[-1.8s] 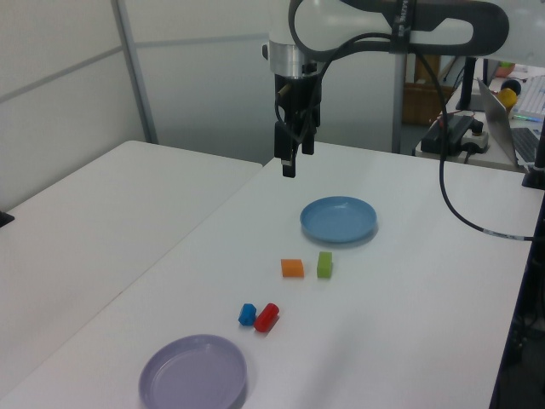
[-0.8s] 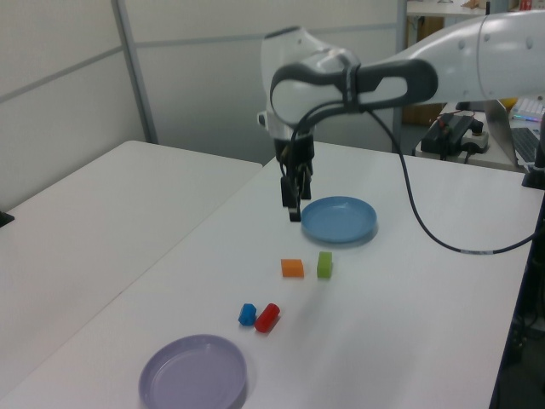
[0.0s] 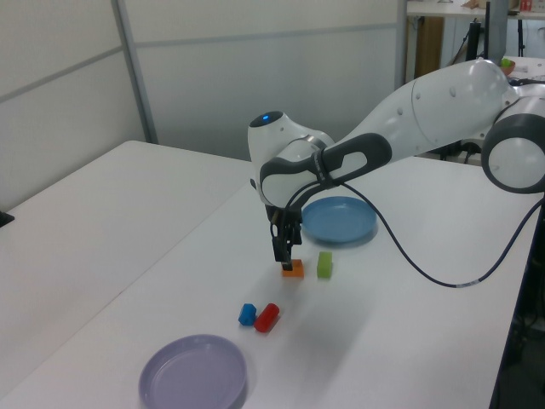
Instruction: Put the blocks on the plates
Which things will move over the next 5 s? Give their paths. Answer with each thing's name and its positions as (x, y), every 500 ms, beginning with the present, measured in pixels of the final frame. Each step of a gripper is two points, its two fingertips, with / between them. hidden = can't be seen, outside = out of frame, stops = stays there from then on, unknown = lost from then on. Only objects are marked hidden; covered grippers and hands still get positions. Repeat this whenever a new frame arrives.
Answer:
orange block: (292, 268) (292, 266) (294, 240) (311, 217) (327, 222) (330, 228) stops
gripper: (298, 244)/(289, 268) (302, 259)/(298, 273) (299, 250)/(296, 259) (322, 212)/(318, 220) (340, 216)/(336, 224) (338, 214)/(328, 232) (328, 236)/(319, 260) (333, 252)/(327, 278) (330, 249)/(325, 275) stops

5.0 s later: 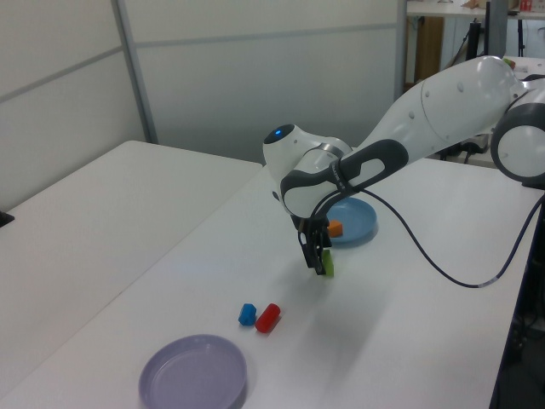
green block: (326, 263) (324, 260) (325, 246) (333, 204) (334, 211) (329, 213) (326, 212) (326, 212) hidden hidden hidden
gripper: (328, 247)/(323, 272) (328, 253)/(324, 273) (322, 238)/(318, 257) (337, 193)/(329, 209) (339, 197)/(328, 213) (326, 193)/(309, 213) (274, 228)/(259, 252) (265, 272)/(253, 300) (257, 296)/(246, 324) (250, 310)/(242, 325) (246, 299)/(239, 311)

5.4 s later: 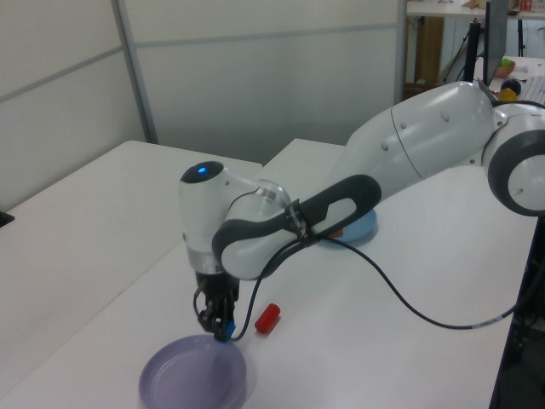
blue hexagonal block: (225, 331) (215, 349) (217, 362) (221, 363) stops
red cylinder block: (267, 318) (267, 318) (267, 318) (267, 318) (267, 318) (268, 319) (268, 317) (261, 312) (227, 312) (188, 338) (192, 357)
gripper: (231, 321)/(223, 334) (218, 344)/(210, 358) (220, 338)/(202, 366) (258, 283)/(244, 314) (275, 295)/(267, 326) (276, 302)/(269, 332) (276, 307)/(270, 330) (273, 302)/(267, 325) (242, 299)/(233, 323) (194, 325)/(181, 352) (201, 339)/(186, 371)

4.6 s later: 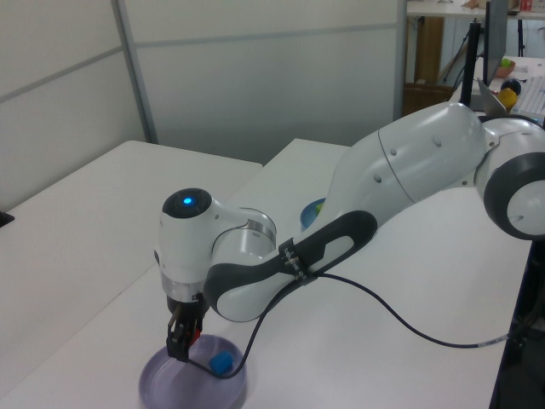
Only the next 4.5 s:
red cylinder block: (187, 342) (193, 363) (192, 363) (186, 360) stops
gripper: (196, 330)/(183, 357) (200, 335)/(184, 372) (249, 266)/(228, 301) (307, 208)/(284, 235) (317, 175)/(293, 197) (324, 170)/(299, 192) (323, 169)/(299, 191) (325, 167)/(300, 188) stops

